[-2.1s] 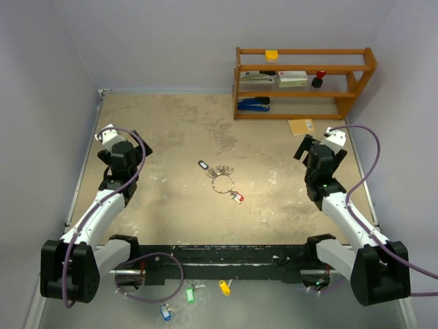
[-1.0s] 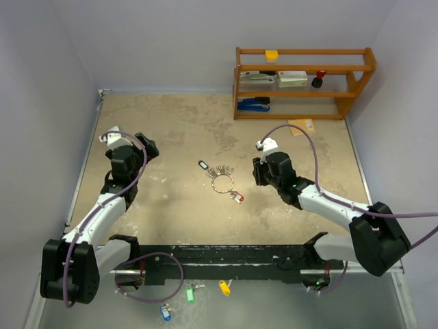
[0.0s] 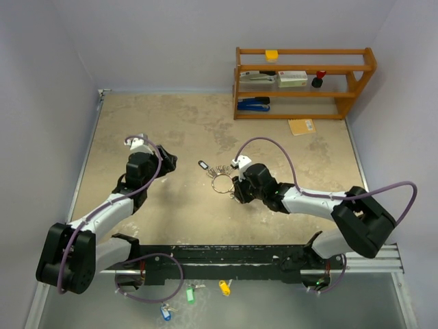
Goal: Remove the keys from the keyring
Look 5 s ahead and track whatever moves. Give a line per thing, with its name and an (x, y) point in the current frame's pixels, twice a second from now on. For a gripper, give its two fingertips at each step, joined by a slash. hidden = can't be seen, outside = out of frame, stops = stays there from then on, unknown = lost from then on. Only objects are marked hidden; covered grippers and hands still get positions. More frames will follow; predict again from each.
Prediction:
large metal keyring with clips: (222, 180) (222, 180) (222, 180) (222, 179) (228, 164) (222, 140) (225, 140) (227, 141) (223, 140) (220, 142) (214, 140)
key with red tag: (237, 197) (237, 197) (237, 197) (237, 197) hidden (233, 151) (229, 149) (232, 151) (229, 147) (227, 148) (225, 146)
key with black tag: (203, 165) (203, 165) (203, 165) (205, 167) (212, 172) (199, 139) hidden (245, 162) hidden hidden (205, 152)
robot's left gripper: (161, 162)/(175, 157) (162, 160)/(176, 156) (161, 160)/(175, 155) (160, 160)/(174, 155) (164, 147)/(172, 145) (181, 118)/(189, 119) (210, 127)/(215, 133) (221, 143)/(226, 150) (223, 135)/(227, 139) (226, 140)/(227, 141) (209, 131)/(210, 132)
robot's right gripper: (234, 193)/(238, 191) (231, 191)/(234, 188) (231, 192)/(234, 190) (233, 190)/(233, 190) (229, 157)/(229, 157) (229, 136)/(229, 136) (228, 134)/(228, 134) (228, 134)/(228, 134) (227, 135)/(227, 135) (225, 136)/(225, 136) (222, 129)/(222, 129)

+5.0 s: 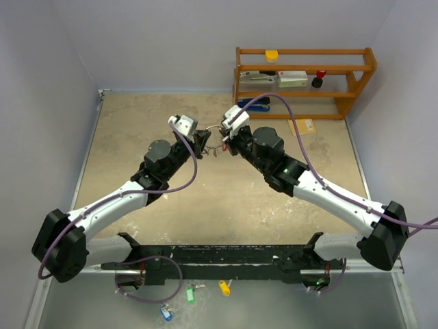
large metal keyring with clips: (214, 140) (199, 118) (194, 117) (201, 121) (205, 126) (205, 126) (205, 125) (205, 124) (205, 125) (205, 125) (207, 132)
key with red tag: (224, 146) (213, 129) (204, 122) (209, 131) (209, 135) (212, 136) (211, 135) (212, 135) (212, 135) (212, 135) (216, 132)
key with black tag: (205, 152) (208, 139) (206, 133) (207, 141) (207, 150) (203, 154) (202, 152) (199, 144) (200, 146) (201, 149) (199, 155)
robot's left gripper: (208, 130)/(209, 130) (189, 109)/(191, 109) (195, 107)/(196, 107) (201, 114)/(202, 115) (205, 117)/(206, 118) (204, 117)/(205, 119) (204, 116)/(205, 117) stops
robot's right gripper: (222, 129)/(222, 129) (216, 131)/(223, 125) (213, 137)/(224, 127) (207, 138)/(219, 126) (207, 139)/(218, 127) (206, 139)/(217, 127) (207, 138)/(217, 127) (207, 133)/(216, 123) stops

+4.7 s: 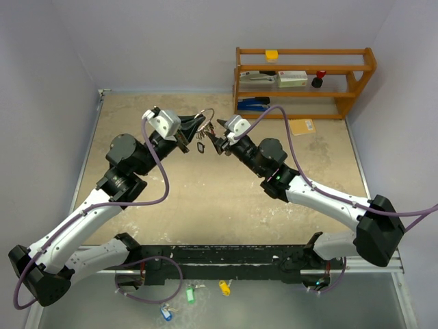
large metal keyring with clips: (205, 123) (207, 139) hidden hidden (229, 136) (225, 124) (233, 136) (236, 142) stops
key with red tag: (212, 134) (219, 131) (228, 125) (234, 120) stops
key with black tag: (201, 147) (198, 161) hidden hidden (215, 154) (211, 131) (240, 154) (242, 164) (241, 165) (236, 162) (237, 164)
robot's left gripper: (203, 115)/(205, 116) (203, 114)/(204, 115) (192, 110)/(198, 115) (201, 113)/(212, 121) (205, 107)/(218, 119) (214, 112)/(226, 124) (219, 112)/(230, 126) (223, 114)/(234, 128) (224, 113)/(235, 127) (227, 113)/(236, 124) (229, 114)/(235, 122)
robot's right gripper: (206, 131)/(216, 120) (211, 126)/(211, 126) (231, 120)/(231, 120) (239, 105)/(239, 105) (237, 110)/(237, 110) (237, 110)/(237, 110) (235, 111)/(235, 111) stops

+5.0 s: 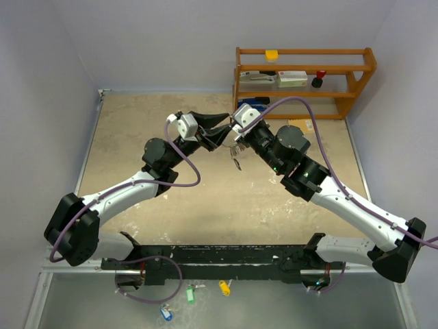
large metal keyring with clips: (233, 143) (233, 133) (231, 135) (228, 132) (225, 129) (222, 131) (220, 133) (214, 126) (207, 128) (203, 131) (203, 131)
key with black tag: (237, 164) hidden (220, 149) (217, 146) (214, 144) (214, 148) (213, 153) (210, 150) (204, 153) (201, 155) (200, 156)
robot's left gripper: (230, 114)/(235, 122) (233, 117)/(236, 122) (234, 119)/(235, 120) (231, 117)/(233, 119) (224, 113)/(225, 114) (223, 113)/(224, 115) (221, 112)/(222, 113) (214, 107)/(215, 108) (205, 111)/(207, 112) (201, 112)/(203, 113) (202, 114)/(204, 115)
robot's right gripper: (232, 113)/(232, 113) (231, 113)/(231, 113) (231, 112)/(231, 112) (231, 112)/(231, 112) (229, 113)/(230, 112) (227, 115)/(227, 115) (223, 117)/(223, 117) (213, 134)/(213, 134) (232, 116)/(232, 116) (247, 148)/(247, 148) (242, 167)/(247, 164)

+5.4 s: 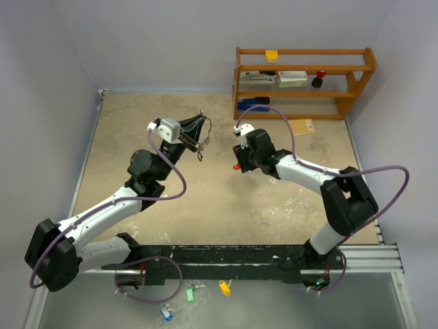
large metal keyring with clips: (204, 132) (208, 131) (207, 126) (207, 123) (208, 122) (207, 122) (207, 125) (211, 134) (212, 142) stops
key with black tag: (200, 156) (204, 156) (205, 151) (206, 147) (207, 146) (208, 145) (208, 144) hidden hidden hidden hidden
robot's left gripper: (203, 114)/(205, 115) (207, 113)/(208, 114) (203, 106)/(205, 107) (202, 104)/(204, 104) (202, 103)/(204, 104) (202, 103)/(204, 104) (191, 100)/(201, 104) (192, 103)/(204, 108) (202, 120)/(213, 128) (201, 124)/(213, 133) (206, 126)/(221, 139)
robot's right gripper: (239, 164)/(248, 159) (228, 144)/(237, 137) (214, 167)/(220, 157) (210, 160)/(218, 150) (203, 157)/(210, 147) (205, 144)/(205, 144) (214, 143)/(215, 143) (222, 132)/(223, 132) (223, 127)/(223, 127) stops

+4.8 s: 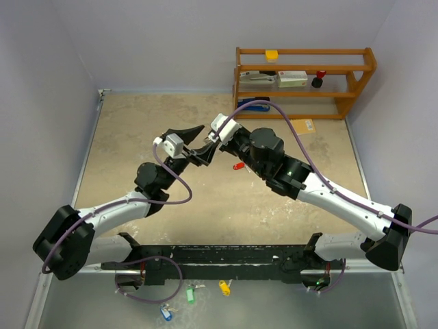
large metal keyring with clips: (211, 142) (215, 144) (220, 152) (216, 150) (214, 146) (214, 142) (215, 146) (216, 147) (216, 147) (214, 143) (212, 143)
robot's left gripper: (205, 126)/(219, 138) (205, 124)/(222, 138) (209, 122)/(222, 133) (211, 122)/(221, 130) (212, 123)/(219, 129) (215, 125)/(216, 126) (215, 127)/(217, 129) (213, 125)/(218, 129) (215, 125)/(219, 130) (217, 127)/(218, 129) (215, 129)/(217, 130)

